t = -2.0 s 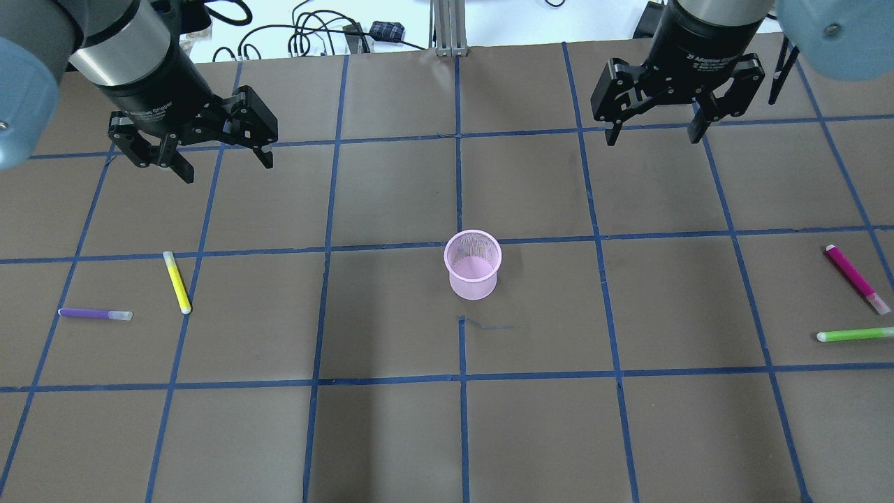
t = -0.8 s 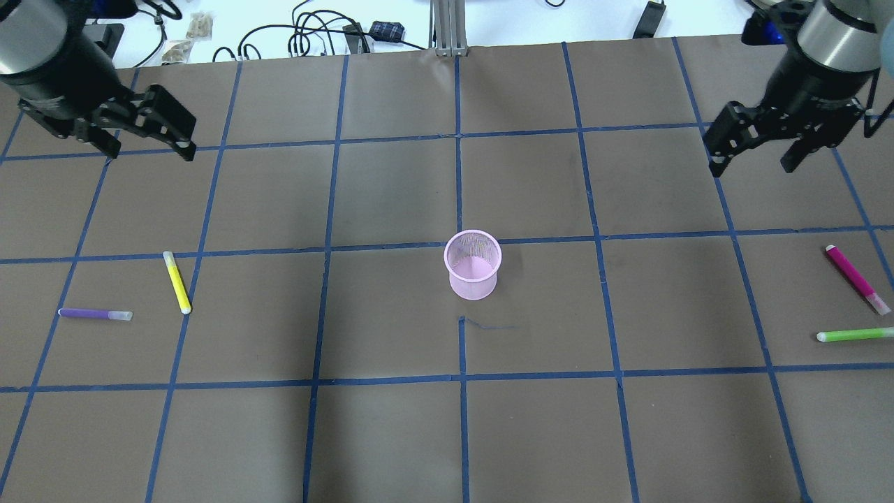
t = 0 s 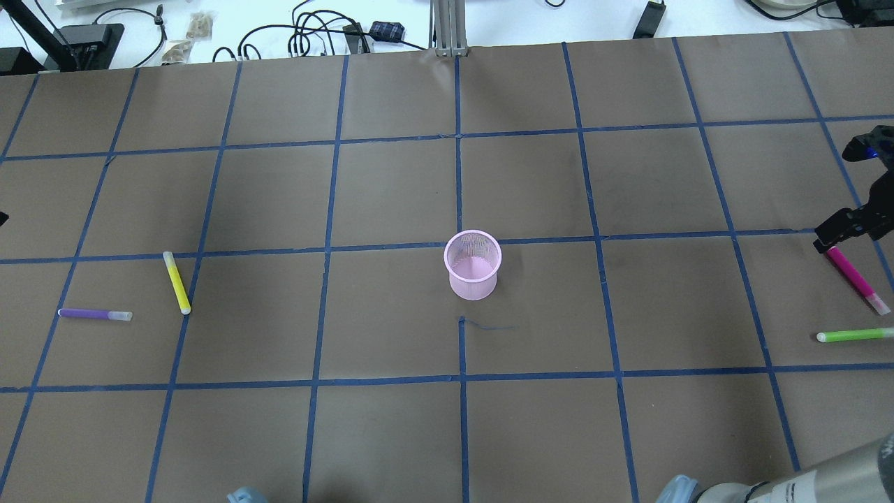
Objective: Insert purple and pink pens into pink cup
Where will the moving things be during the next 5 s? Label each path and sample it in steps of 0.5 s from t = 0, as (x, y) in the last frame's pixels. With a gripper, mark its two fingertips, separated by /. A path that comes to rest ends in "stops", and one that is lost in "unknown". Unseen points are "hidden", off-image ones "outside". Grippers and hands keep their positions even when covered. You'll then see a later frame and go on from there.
pink pen: (858, 279) (858, 279) (858, 279) (870, 264) (840, 236) (738, 186) (636, 145) (530, 163) (472, 186) (470, 212) (471, 233)
purple pen: (95, 314) (95, 314) (95, 314) (95, 314) (95, 314) (95, 314) (94, 315) (90, 318) (85, 313) (88, 290) (110, 253)
robot's left gripper: outside/(6, 219) outside outside (12, 240)/(9, 287) (48, 261)/(37, 307) (66, 287)/(47, 331) (73, 294)/(54, 335) (74, 309)/(68, 323) (70, 310)/(68, 315) (56, 289)/(54, 294) (54, 251)/(52, 256)
robot's right gripper: (820, 246)/(870, 235) (818, 258)/(862, 241) (830, 268)/(860, 256) (846, 263)/(854, 260) (852, 219)/(860, 216) (753, 153)/(761, 149) (619, 127)/(625, 122) (494, 140)/(501, 135) (452, 170)/(460, 165) (453, 198)/(461, 193) (448, 212)/(475, 199)

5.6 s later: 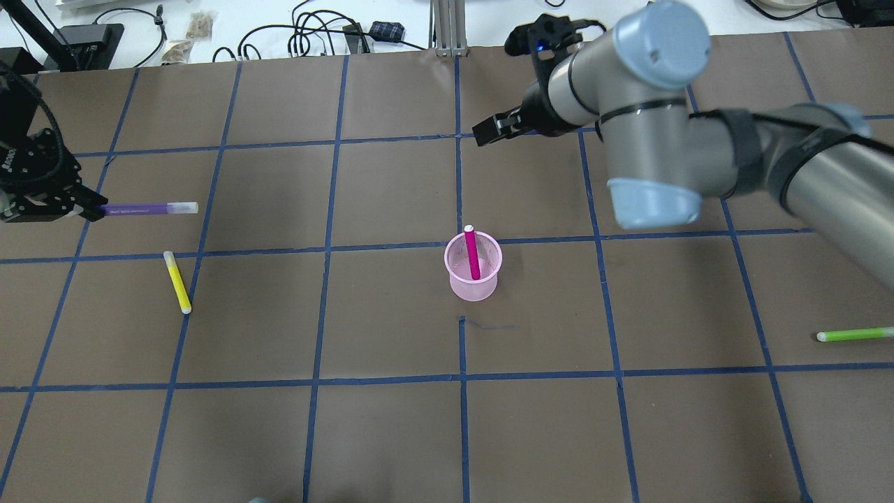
purple pen: (137, 210) (221, 197) (321, 206) (401, 225) (437, 242) (457, 254) (458, 260) (462, 267) stops
robot's left gripper: (104, 208)/(103, 214) (183, 196)/(182, 201) (284, 201)/(284, 207) (369, 216)/(369, 221) (401, 230)/(402, 235) (424, 243)/(424, 249) (431, 245)/(431, 252) (429, 213)/(432, 263) (373, 154)/(385, 215) (254, 129)/(292, 185) (205, 139)/(272, 167)
robot's right gripper: (480, 139)/(530, 124) (589, 87)/(648, 75) (627, 123)/(700, 114) (620, 146)/(693, 138) stops

